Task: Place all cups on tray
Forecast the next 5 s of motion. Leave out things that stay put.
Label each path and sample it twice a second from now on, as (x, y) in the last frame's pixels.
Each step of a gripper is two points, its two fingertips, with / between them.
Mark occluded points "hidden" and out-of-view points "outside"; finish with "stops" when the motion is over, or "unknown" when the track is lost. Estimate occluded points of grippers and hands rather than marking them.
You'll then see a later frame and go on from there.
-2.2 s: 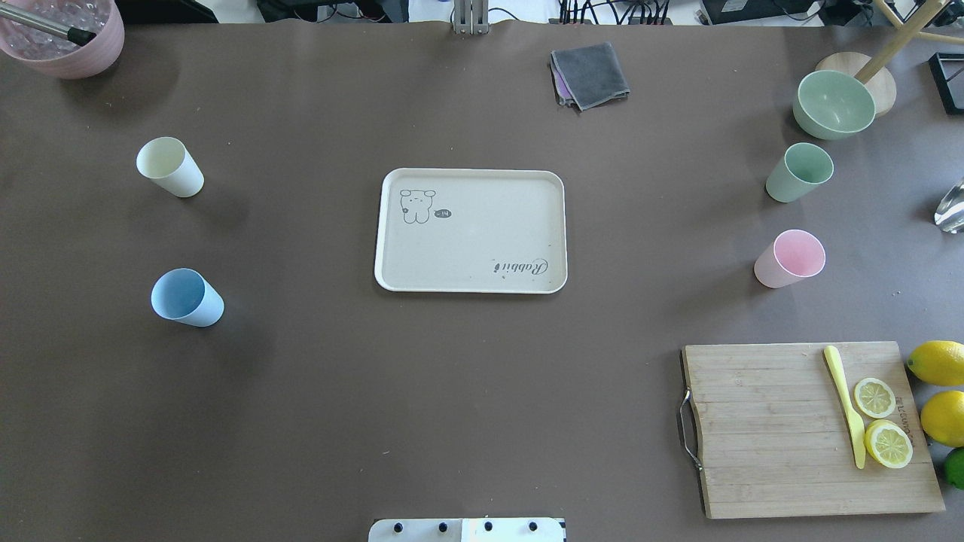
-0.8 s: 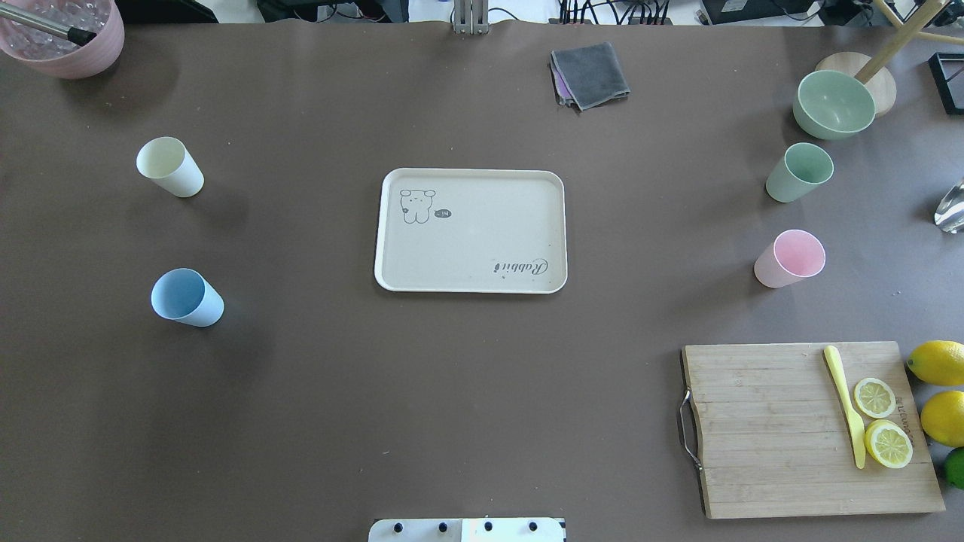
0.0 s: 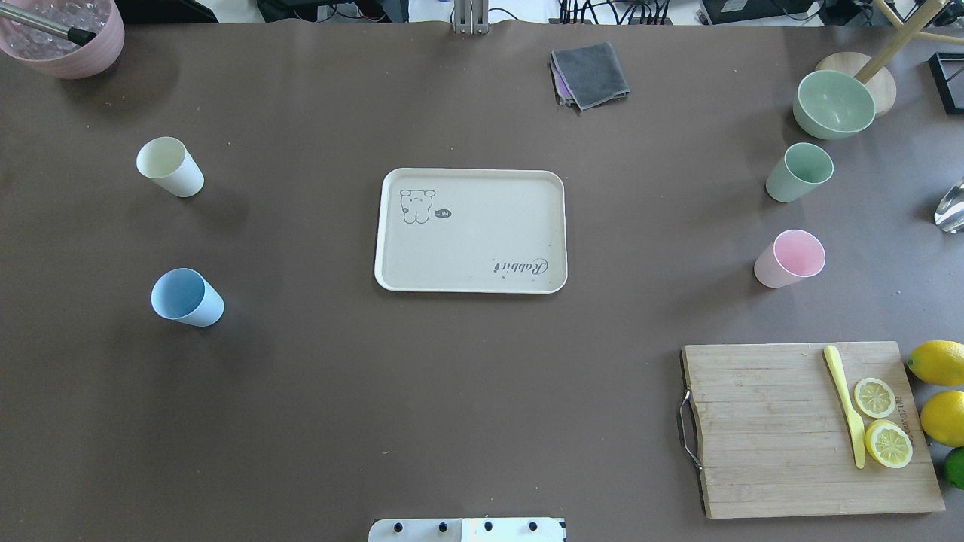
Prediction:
cream cup: (170, 166) (170, 166) (170, 166) (170, 166) (170, 166) (186, 164) (285, 152) (402, 179) (409, 182) stops
robot's left gripper: outside outside (47, 119)/(95, 125) (98, 142)/(145, 150) (130, 160)/(158, 166) (166, 158)/(167, 158) (270, 151)/(271, 151) (382, 180)/(384, 180) (394, 184)/(397, 184) (373, 175)/(422, 173) (286, 172)/(342, 172)
robot's right gripper: outside (918, 132)/outside (822, 141)/(882, 145) (819, 141)/(879, 145) (822, 142)/(881, 146) (823, 143)/(883, 148) (824, 145)/(884, 149) stops

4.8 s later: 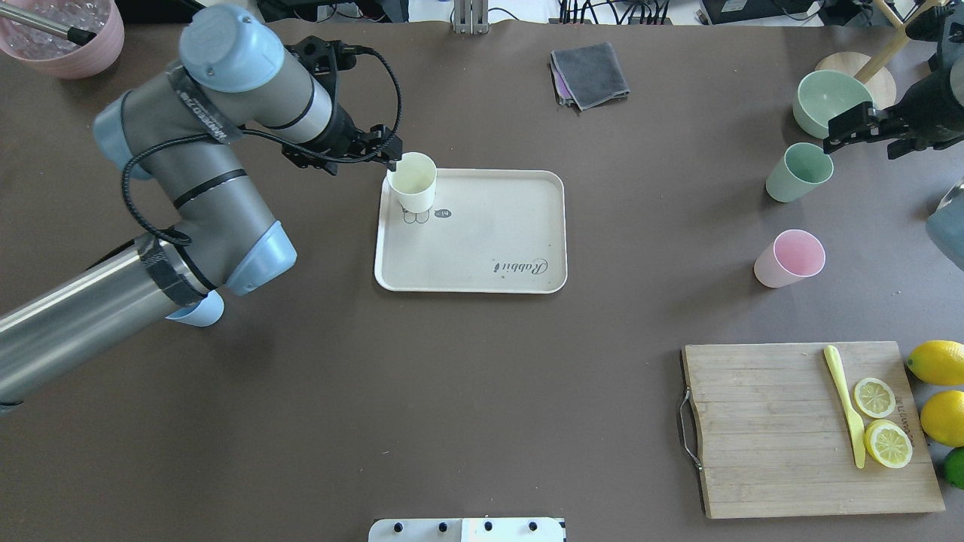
blue cup: (187, 297) (187, 297) (187, 297) (187, 297) (187, 297) (189, 298) (218, 287) (320, 256) (388, 248) (410, 253) (410, 253)
robot's left gripper: (337, 168)/(391, 166) (224, 195)/(281, 201) (129, 244)/(182, 261) (118, 257)/(167, 274) (137, 272)/(173, 285) (161, 288)/(180, 295) (197, 283)/(198, 283) (301, 250)/(303, 250) (374, 242)/(376, 243) (389, 247)/(395, 248) (348, 201)/(390, 207)

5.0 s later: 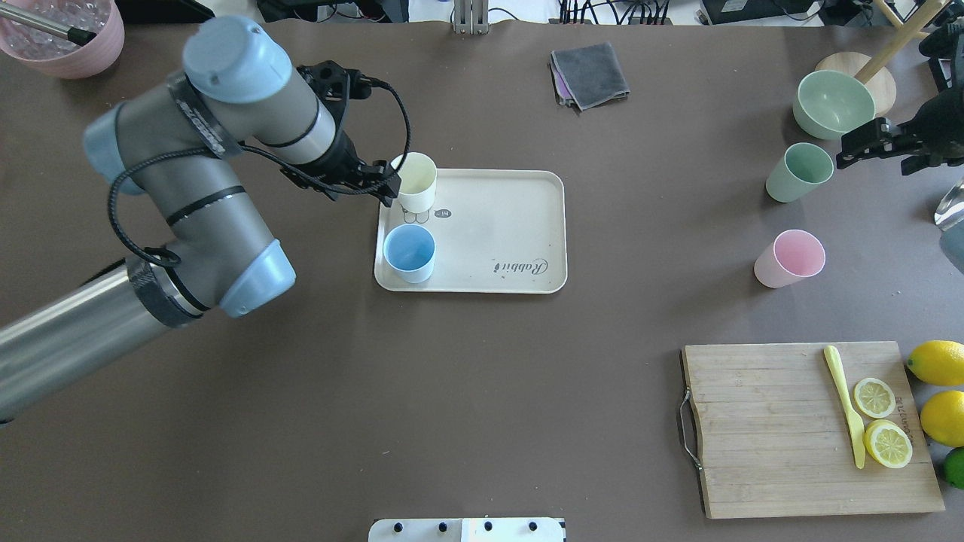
pink cup: (789, 259) (789, 259) (786, 258) (749, 246) (712, 235) (668, 225) (578, 230) (541, 236) stops
robot's left gripper: (338, 194)/(383, 200) (207, 118)/(264, 133) (184, 109)/(241, 126) (185, 111)/(241, 127) (186, 112)/(242, 128) (188, 113)/(244, 129) (190, 115)/(246, 132) (194, 119)/(250, 135) (199, 124)/(254, 141) (200, 132)/(253, 149) (200, 135)/(254, 152)
robot's right gripper: (841, 166)/(902, 171) (825, 224)/(884, 230) (803, 256)/(856, 260) (809, 261)/(827, 263) (787, 248)/(790, 248) (685, 230)/(688, 230) (583, 234)/(586, 235) (544, 238)/(569, 245) (581, 175)/(637, 190) (743, 121)/(798, 118) (808, 149)/(860, 141)

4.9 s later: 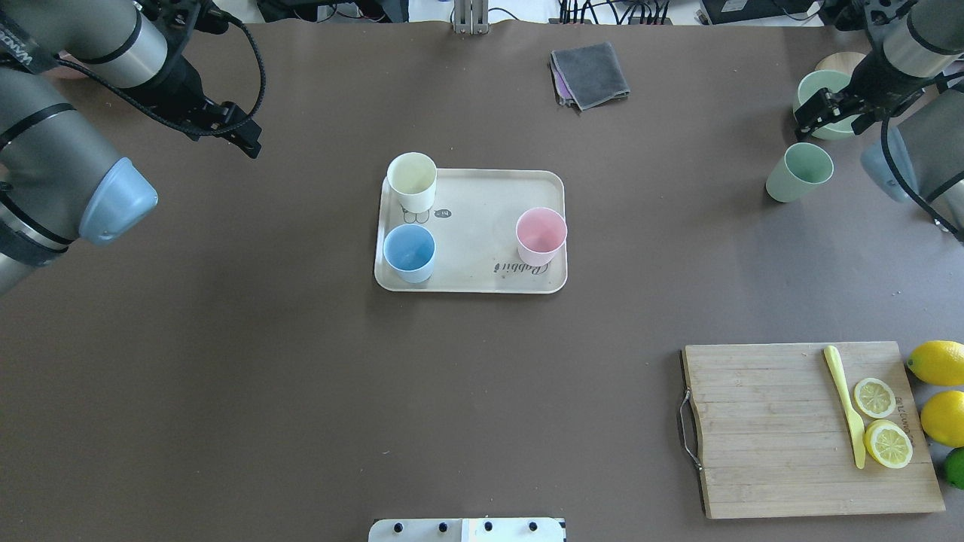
green cup: (800, 172) (800, 172) (794, 170) (758, 164) (646, 164) (560, 182) (539, 191) stops
robot's left gripper: (200, 135)/(254, 152) (201, 135)/(255, 153) (202, 136)/(256, 153) (204, 137)/(257, 155) (205, 141)/(258, 158) (206, 143)/(259, 160) (210, 147)/(264, 163) (204, 147)/(258, 162) (178, 138)/(234, 152) (165, 131)/(222, 144) (126, 148)/(183, 160)
robot's right gripper: (805, 144)/(857, 136) (806, 170)/(857, 161) (798, 181)/(822, 177) (779, 166)/(781, 166) (659, 171)/(661, 171) (563, 193)/(565, 193) (554, 178)/(576, 185) (616, 133)/(672, 141) (857, 138)/(917, 132) outside outside

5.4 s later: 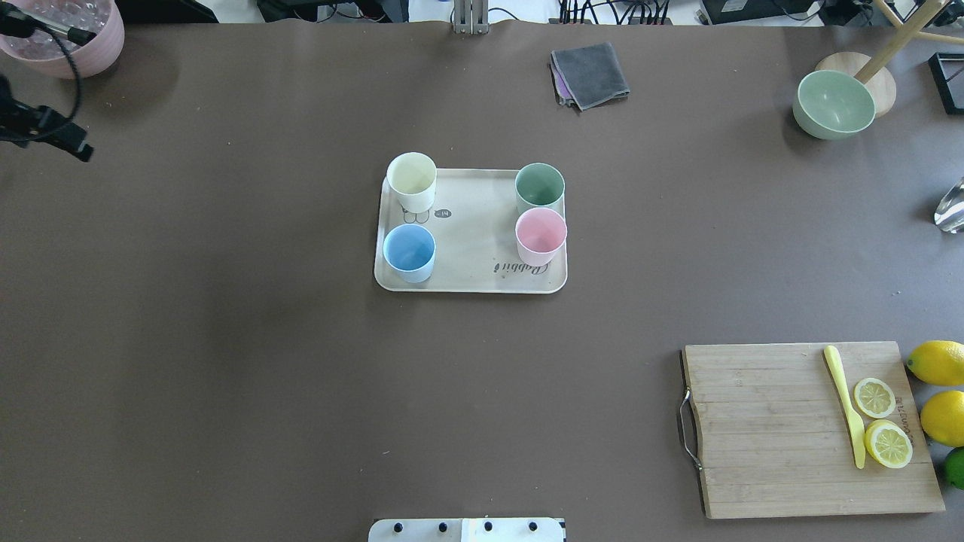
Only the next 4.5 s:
robot's left gripper: outside/(31, 151) outside outside outside outside outside outside stops

